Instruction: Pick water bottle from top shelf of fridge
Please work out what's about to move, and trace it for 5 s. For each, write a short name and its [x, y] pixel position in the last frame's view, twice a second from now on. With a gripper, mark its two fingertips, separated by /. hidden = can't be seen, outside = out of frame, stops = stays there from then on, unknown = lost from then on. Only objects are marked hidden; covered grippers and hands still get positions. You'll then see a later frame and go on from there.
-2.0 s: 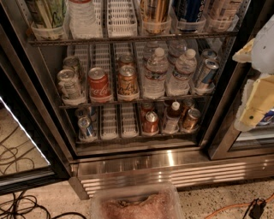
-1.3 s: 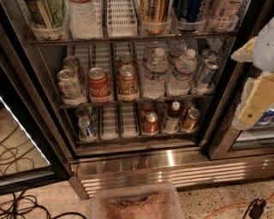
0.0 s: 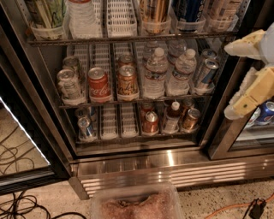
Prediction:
robot gripper with yellow fingers: [227, 115]/[226, 49] [205, 85]/[205, 29] [183, 56]/[185, 9] [182, 35]/[178, 0] [169, 36]/[171, 0] [145, 42]/[155, 1] [111, 53]/[130, 3] [104, 59]/[127, 8] [96, 55]/[119, 5] [89, 52]/[112, 2] [80, 53]/[105, 6]

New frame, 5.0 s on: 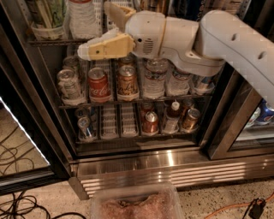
clear plastic water bottle: [82, 9] [82, 9] [82, 9] [82, 9] [81, 9] [79, 9] [77, 9] [72, 8] [74, 6] [76, 4] [75, 1]
robot gripper with yellow fingers: [80, 53]/[105, 6] [76, 49]/[100, 5] [73, 41]/[95, 0] [68, 39]/[91, 0] [66, 39]/[88, 0] [62, 30]/[80, 3] [61, 20]/[73, 9] [60, 15]/[72, 5] [62, 10]/[73, 3] [63, 5]/[75, 1] [62, 0]/[75, 0]

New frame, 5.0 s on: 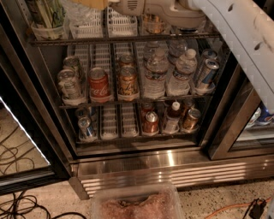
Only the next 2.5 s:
clear plastic water bottle: [75, 1] [81, 5] [92, 16] [103, 29] [108, 33] [112, 35]
robot gripper with yellow fingers: [62, 0]/[75, 0] [71, 4]/[84, 1] [85, 17]/[96, 3] [96, 36]/[107, 18] [102, 41]/[113, 22] [106, 44]/[117, 25]

